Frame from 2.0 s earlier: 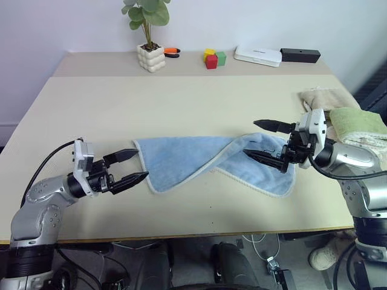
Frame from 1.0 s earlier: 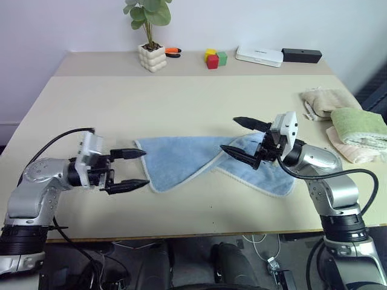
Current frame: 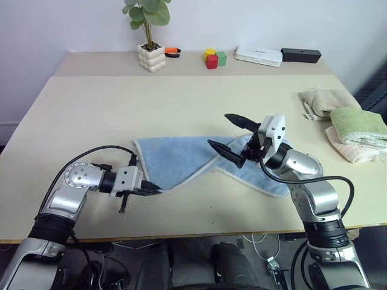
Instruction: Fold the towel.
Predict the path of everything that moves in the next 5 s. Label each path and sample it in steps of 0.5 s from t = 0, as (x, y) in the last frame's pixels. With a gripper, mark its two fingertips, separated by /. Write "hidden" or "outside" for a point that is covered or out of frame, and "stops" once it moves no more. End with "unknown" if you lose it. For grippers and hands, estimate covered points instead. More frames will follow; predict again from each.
light blue towel: (218, 162) (223, 160) (229, 158) (229, 159) (230, 159) (214, 136) (194, 107) (182, 97) (180, 137) (180, 161) (185, 149)
left gripper: (162, 189)/(161, 193) (155, 162)/(157, 166) (143, 144)/(145, 146) (148, 147)/(149, 150) (148, 149)/(149, 151) (133, 117)/(135, 119) (115, 77)/(117, 79) (101, 78)/(103, 80) (99, 141)/(101, 143) (86, 178)/(88, 181) (101, 135)/(103, 137)
right gripper: (224, 115)/(207, 140) (251, 114)/(231, 131) (283, 124)/(265, 130) (282, 135)/(267, 136) (276, 138)/(275, 140) (271, 106)/(270, 107) (266, 65)/(265, 67) (263, 69)/(261, 72) (255, 134)/(253, 137) (270, 170)/(267, 174) (264, 128)/(262, 131)

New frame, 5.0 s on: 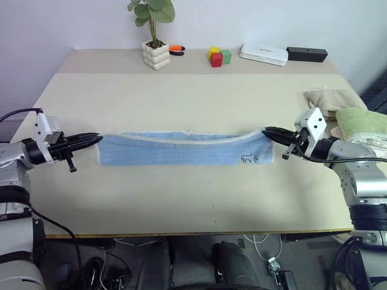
left gripper: (101, 135)/(103, 137) (112, 123)/(114, 125) (114, 126)/(117, 128) (99, 115)/(118, 130) (123, 94)/(125, 95) (131, 108)/(133, 110) (129, 123)/(131, 125) (133, 126)/(136, 136) (136, 129)/(141, 146) (140, 130)/(146, 150) (140, 130)/(148, 150)
right gripper: (264, 128)/(262, 131) (262, 124)/(261, 126) (259, 127)/(257, 130) (272, 115)/(252, 132) (243, 100)/(241, 102) (243, 122)/(240, 123) (251, 134)/(249, 135) (260, 148)/(256, 141) (269, 163)/(263, 147) (269, 168)/(263, 149) (264, 162)/(260, 144)

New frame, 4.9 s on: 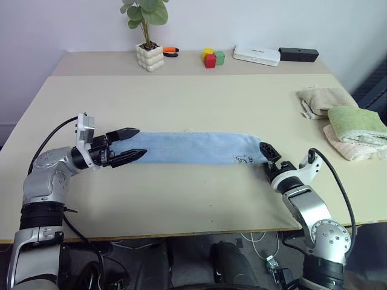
light blue towel: (185, 148) (185, 148) (204, 148) (189, 146) (176, 147) stops
left gripper: (140, 130)/(148, 150) (139, 129)/(148, 149) (137, 128)/(146, 148) (136, 129)/(145, 149) (128, 130)/(137, 152) (129, 132)/(138, 154) (130, 131)/(139, 152) (132, 137)/(143, 155) (135, 143)/(144, 150) (128, 154)/(133, 151) (119, 169)/(123, 153)
right gripper: (264, 164)/(261, 143) (261, 150)/(260, 147) (282, 147)/(281, 144) (229, 135)/(227, 135) (183, 143)/(181, 145) (183, 144)/(173, 154) (196, 121)/(178, 135) (200, 126)/(194, 131) (202, 131)/(194, 138) (210, 118)/(198, 139) (215, 119)/(204, 147)

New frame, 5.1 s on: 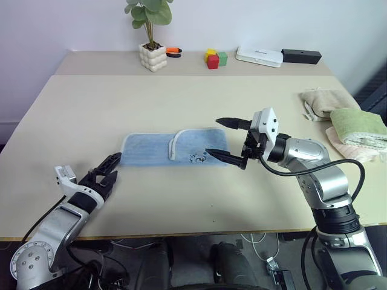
light blue towel: (175, 148) (175, 148) (178, 147) (192, 144) (201, 142) (203, 144) (204, 147) stops
left gripper: (117, 172)/(122, 153) (129, 162)/(131, 159) (135, 150)/(136, 148) (172, 132)/(174, 131) (211, 139)/(213, 141) (216, 142)/(223, 149) (220, 145)/(233, 156) (198, 116)/(202, 119) (202, 132)/(203, 133) (193, 132)/(195, 133) (177, 123)/(195, 126)
right gripper: (215, 120)/(205, 149) (213, 120)/(200, 148) (224, 124)/(212, 152) (258, 136)/(247, 161) (270, 137)/(255, 161) (267, 124)/(250, 149) (265, 112)/(246, 137) (228, 110)/(222, 115) (210, 135)/(209, 137) (217, 135)/(216, 137) (244, 119)/(222, 118)

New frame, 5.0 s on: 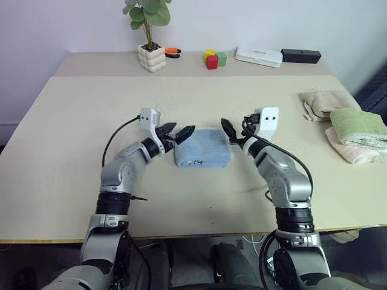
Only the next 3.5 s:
light blue towel: (203, 148) (201, 147) (200, 147) (215, 135) (301, 141) (303, 143) (300, 147) (298, 149)
left gripper: (177, 123)/(195, 126) (164, 124)/(173, 142) (161, 121)/(169, 140) (166, 123)/(175, 141) (177, 115)/(186, 132) (183, 117)/(190, 135) (178, 133)/(182, 158) (184, 135)/(187, 159)
right gripper: (244, 119)/(222, 118) (229, 140)/(224, 134) (209, 150)/(206, 146) (225, 139)/(223, 136) (307, 147)/(309, 144) (307, 146)/(308, 143) (303, 152)/(305, 149) (294, 157)/(295, 147)

